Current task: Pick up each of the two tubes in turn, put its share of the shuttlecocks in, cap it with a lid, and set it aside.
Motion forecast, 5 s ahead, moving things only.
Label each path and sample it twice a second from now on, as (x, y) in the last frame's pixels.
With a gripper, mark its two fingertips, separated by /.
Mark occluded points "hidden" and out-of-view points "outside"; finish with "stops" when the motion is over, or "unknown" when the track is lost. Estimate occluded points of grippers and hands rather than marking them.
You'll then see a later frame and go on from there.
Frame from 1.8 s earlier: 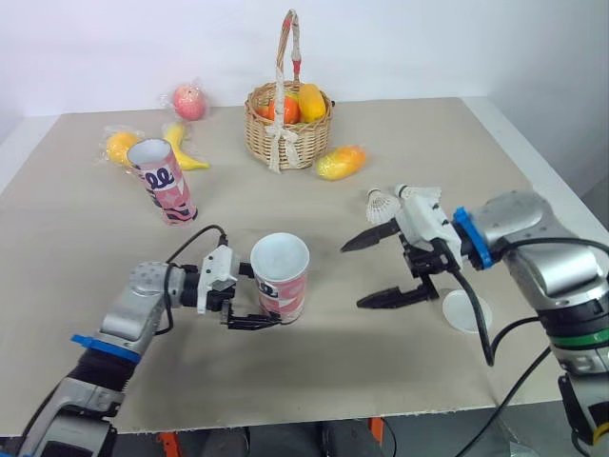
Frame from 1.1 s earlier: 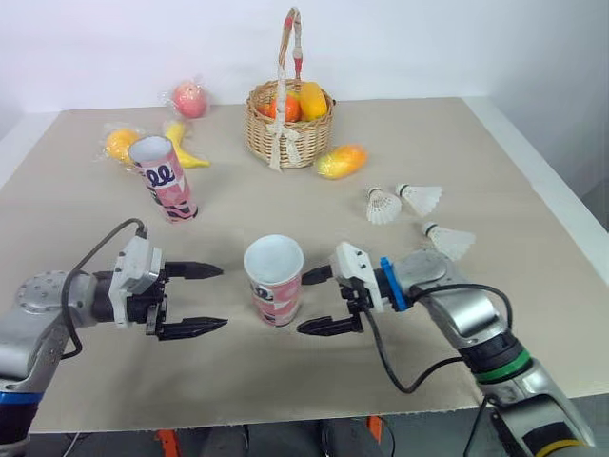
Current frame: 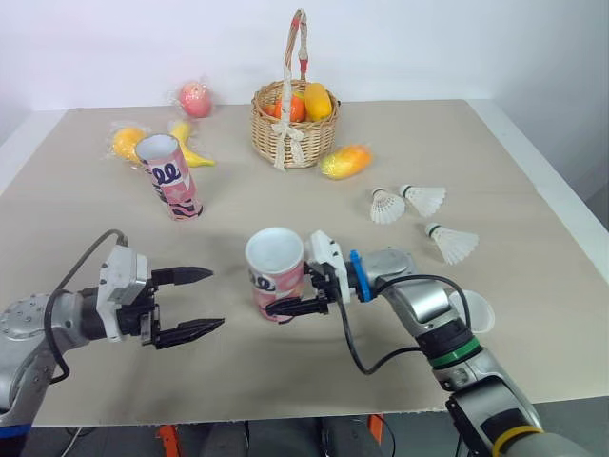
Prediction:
pink tube with white cap: (276, 273) (476, 119) (516, 169) (533, 191) (540, 195) (540, 206) (535, 206) (538, 206) (538, 207) (541, 209) (548, 212)
pink patterned tube: (169, 177) (172, 176) (170, 177) (170, 178) (173, 177) (174, 178) (176, 178) (178, 177) (180, 177) (184, 175) (188, 172)
white shuttlecock: (386, 206) (388, 206) (386, 205) (387, 205) (389, 205) (388, 205) (389, 206) (391, 206) (392, 207) (395, 207) (400, 208)
white shuttlecock: (453, 242) (456, 242) (453, 240) (453, 239) (457, 240) (453, 238) (454, 239) (457, 241) (459, 242) hidden (466, 244)
white shuttlecock: (424, 199) (426, 198) (424, 197) (424, 196) (427, 197) (424, 197) (425, 198) (428, 199) (429, 199) (432, 200) (437, 202)
left gripper: (214, 273)/(226, 320) (295, 215)/(310, 254) (328, 195)/(347, 237) (339, 192)/(359, 234) (334, 198)/(352, 240) (322, 195)/(340, 233) (320, 196)/(337, 234) (303, 201)/(321, 239) (255, 213)/(279, 243) (180, 224)/(217, 238) (158, 213)/(198, 222)
right gripper: (270, 269)/(265, 309) (455, 129)/(424, 149) (503, 171)/(474, 185) (518, 195)/(487, 209) (523, 205)/(486, 220) (521, 215)/(482, 233) (516, 217)/(480, 237) (521, 249)/(487, 260) (467, 251)/(444, 269) (359, 219)/(347, 253) (326, 212)/(309, 242)

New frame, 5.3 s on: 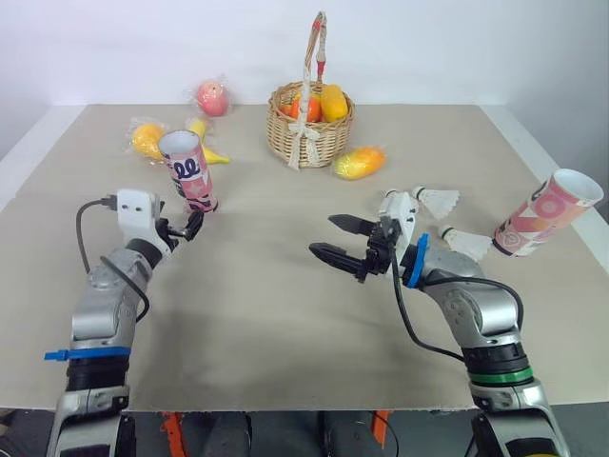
pink tube with white cap: (548, 212) (550, 212) (550, 212) (550, 212) (549, 211) (550, 211) (549, 212) (548, 211) (547, 211) (539, 207) (524, 201)
pink patterned tube: (188, 172) (188, 172) (189, 172) (190, 172) (198, 170) (212, 180) (241, 228) (254, 250) (261, 265) (251, 272) (237, 274)
white shuttlecock: (400, 208) (401, 208) (401, 208) (401, 208) (400, 207) (400, 207) (400, 207) (399, 207) (399, 207) (392, 205) (383, 204)
white shuttlecock: (466, 244) (467, 244) (467, 244) (467, 244) (466, 243) (467, 244) (467, 244) (466, 244) (465, 244) (458, 241) (447, 237)
white shuttlecock: (437, 202) (438, 202) (438, 202) (438, 202) (437, 201) (437, 201) (437, 201) (436, 201) (436, 201) (429, 199) (418, 195)
left gripper: (163, 202)/(202, 210) (170, 193)/(209, 201) (176, 191)/(216, 198) (181, 189)/(223, 195) (195, 187)/(228, 198) (217, 199)/(245, 218) (245, 244)/(260, 275) (251, 260)/(262, 295) (253, 270)/(261, 307) (240, 276)/(245, 314) (226, 279)/(228, 317)
right gripper: (327, 217)/(308, 248) (336, 214)/(315, 244) (335, 214)/(314, 244) (334, 213)/(312, 244) (335, 211)/(313, 244) (342, 215)/(323, 249) (359, 227)/(342, 262) (389, 232)/(369, 265) (422, 234)/(398, 265) (412, 227)/(382, 250) (379, 212)/(352, 226)

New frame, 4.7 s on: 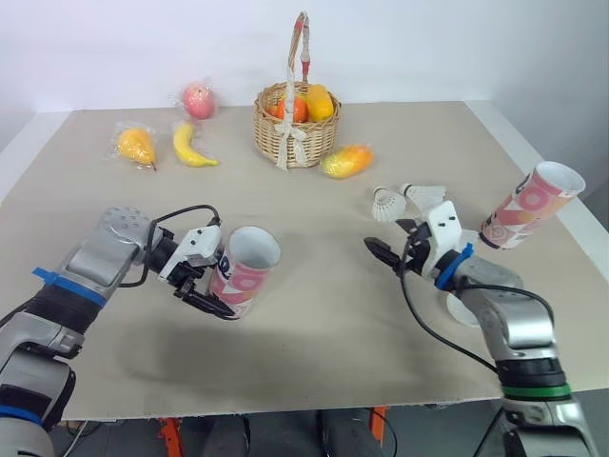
pink tube with white cap: (533, 205) (519, 199) (519, 199) (523, 200) (519, 199) (520, 200) (538, 207) (548, 211) (546, 209) (542, 207) (538, 205)
pink patterned tube: (243, 272) (233, 275) (231, 279) (233, 285) (230, 284) (232, 282) (241, 277) (253, 270) (267, 263) (267, 264) (263, 266)
white shuttlecock: (388, 205) (380, 203) (367, 195) (333, 192) (297, 221) (267, 242) hidden hidden hidden hidden hidden
white shuttlecock: (454, 240) (442, 235) (442, 235) (445, 236) (442, 235) hidden (462, 242) (466, 244) (464, 242) (433, 236) (395, 230)
white shuttlecock: (424, 197) (413, 194) (413, 194) (416, 194) (413, 194) hidden hidden (438, 201) (435, 199) (433, 198) (430, 197)
white round plastic lid: (470, 307) hidden (461, 300) (464, 304) (460, 300) (461, 301) (474, 308) (480, 311) (480, 309) (477, 307) (474, 306)
left gripper: (231, 277)/(235, 315) (222, 280)/(224, 318) (220, 285)/(223, 323) (221, 290)/(224, 328) (217, 289)/(220, 328) (219, 287)/(221, 324) (228, 283)/(232, 321) (240, 274)/(244, 312) (255, 269)/(259, 306) (254, 269)/(257, 307) (249, 271)/(252, 308)
right gripper: (396, 221)/(364, 240) (367, 206)/(344, 217) (354, 195)/(344, 199) (329, 198)/(322, 202) (304, 223)/(298, 239) (262, 220)/(273, 260) (297, 206)/(309, 252) (396, 193)/(383, 226) (459, 230)/(439, 252) (435, 237)/(419, 254) (393, 232)/(382, 247)

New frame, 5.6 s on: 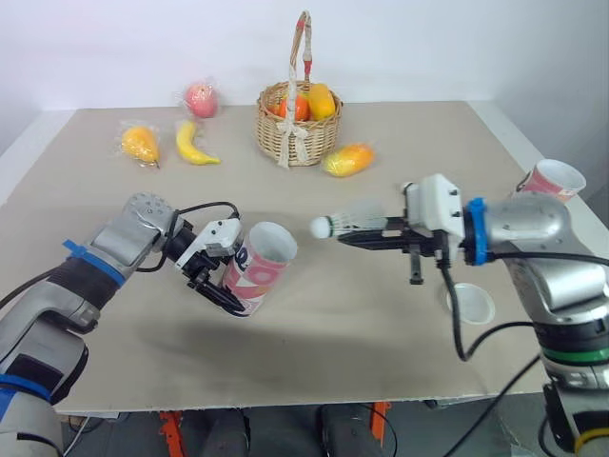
white shuttlecock: (349, 223) (305, 229) (269, 238) (265, 253) (265, 254) (265, 254) (264, 254) hidden hidden hidden hidden
white shuttlecock: (426, 196) hidden hidden (428, 196) (430, 196) (432, 197) (427, 196) (384, 200) (331, 207) (279, 213) (263, 250)
left gripper: (243, 272)/(245, 310) (242, 272)/(244, 310) (241, 272)/(243, 311) (240, 274)/(243, 312) (239, 276)/(243, 314) (240, 276)/(244, 314) (238, 276)/(242, 314) (237, 277)/(241, 315) (236, 279)/(239, 317) stops
right gripper: (343, 228)/(337, 238) (294, 221)/(302, 246) (271, 206)/(288, 244) (350, 168)/(355, 205) (428, 190)/(410, 206) (440, 209)/(411, 224) (421, 198)/(399, 208) (381, 200)/(366, 211) (335, 206)/(327, 219) (290, 212)/(288, 228) (248, 206)/(286, 259)

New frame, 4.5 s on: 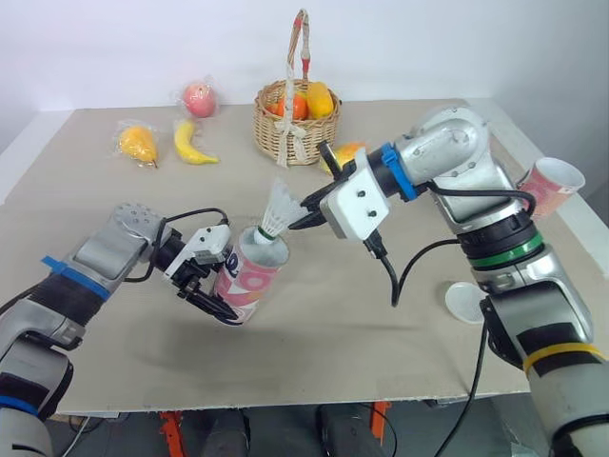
pink patterned tube: (249, 275) (249, 277) (256, 275) (290, 272) (308, 270) stops
white shuttlecock: (279, 213) (263, 250) (265, 253) (293, 250) (310, 249) (307, 249) hidden (304, 251) stops
left gripper: (235, 280)/(238, 318) (235, 283)/(239, 321) (243, 281)/(248, 319) (285, 279)/(295, 317) (304, 276)/(313, 314) (300, 277)/(306, 315) (295, 277)/(301, 315) (294, 278)/(300, 317) (302, 276)/(311, 314) stops
right gripper: (290, 212)/(288, 228) (248, 206)/(286, 259) (289, 180)/(318, 242) (331, 215)/(336, 231) (321, 191)/(323, 198) (296, 244)/(301, 248) (294, 256)/(298, 260) (302, 228)/(306, 233) (367, 202)/(369, 208) (435, 254)/(439, 276) (455, 271)/(457, 291)

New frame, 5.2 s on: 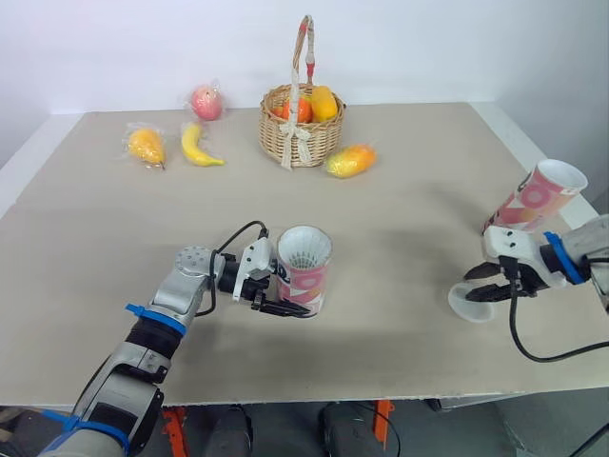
white round plastic lid: (472, 302) (466, 299) (364, 230) (304, 243) (304, 245) (302, 228) (304, 236) (305, 244) stops
right gripper: (463, 277)/(464, 297) (460, 278)/(459, 284) (349, 200)/(350, 207) (281, 220)/(285, 226) (280, 223)/(285, 229) (278, 204)/(283, 210) (279, 215)/(284, 220) (282, 225)/(286, 231) (282, 226)/(286, 231) (281, 229)/(286, 235) (280, 231)/(285, 237)

